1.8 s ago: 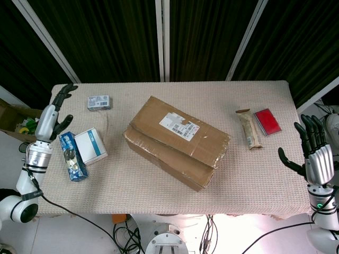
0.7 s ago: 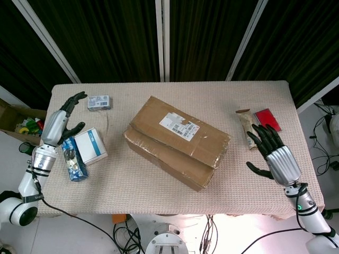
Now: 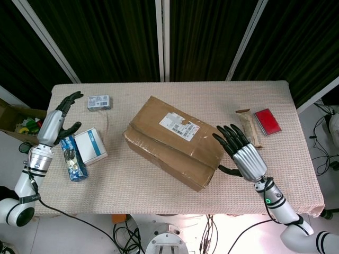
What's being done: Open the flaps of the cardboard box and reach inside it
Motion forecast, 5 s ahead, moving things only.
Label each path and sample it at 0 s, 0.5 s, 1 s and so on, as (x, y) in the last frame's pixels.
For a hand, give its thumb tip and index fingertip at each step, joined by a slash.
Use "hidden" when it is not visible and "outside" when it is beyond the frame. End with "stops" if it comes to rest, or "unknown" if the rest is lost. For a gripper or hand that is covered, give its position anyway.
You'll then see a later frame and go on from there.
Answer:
brown cardboard box: (177, 143) (177, 143) (178, 139) (178, 140) (177, 143) (177, 143) (176, 144) (176, 145) (175, 146) (173, 151) (172, 153)
left robot hand: (80, 123)/(83, 95) (74, 123)/(77, 94) (70, 123)/(72, 93) (84, 128)/(84, 95) (142, 137)/(146, 102) (172, 137)/(176, 105) (182, 137)/(184, 107) (183, 140)/(187, 107) (164, 146)/(169, 109) (137, 151)/(141, 112) (112, 140)/(112, 99)
right robot hand: (219, 167)/(213, 134) (218, 150)/(213, 119) (229, 127)/(229, 98) (257, 105)/(267, 77) (270, 123)/(279, 93) (279, 138)/(286, 110) (283, 143)/(292, 115) (282, 142)/(291, 114) (276, 143)/(283, 115) (268, 145)/(273, 118) (253, 145)/(251, 119)

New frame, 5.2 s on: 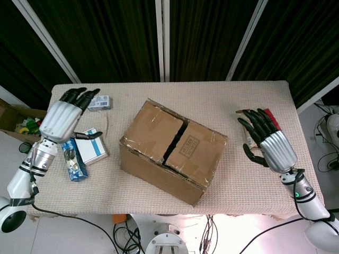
left robot hand: (102, 133)/(100, 89) (72, 127)/(59, 86) (65, 126)/(44, 89) (68, 126)/(48, 89) (69, 126)/(50, 89) (71, 127)/(57, 88) (78, 129)/(67, 87) (86, 131)/(77, 89) (117, 146)/(115, 103) (163, 159)/(168, 119) (176, 155)/(192, 125)
right robot hand: (245, 144)/(238, 119) (201, 141)/(190, 130) (178, 144)/(168, 133) (179, 146)/(170, 135) (185, 146)/(176, 134) (196, 147)/(188, 134) (220, 155)/(207, 144) (264, 164)/(244, 146) (293, 155)/(276, 127) (298, 144)/(286, 114) (300, 142)/(289, 112)

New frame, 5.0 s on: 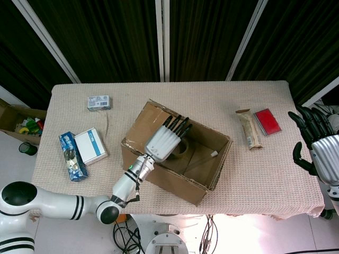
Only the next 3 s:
left robot hand: (176, 155)/(192, 125) (175, 148)/(192, 124) (168, 142)/(186, 116) (141, 114)/(159, 74) (116, 107)/(125, 61) (98, 125)/(86, 90) (63, 155)/(50, 119)
right robot hand: (300, 142)/(289, 112) (297, 142)/(287, 113) (296, 142)/(284, 114) (294, 143)/(282, 115) (290, 144)/(279, 117) (307, 156)/(302, 129) (324, 170)/(324, 144)

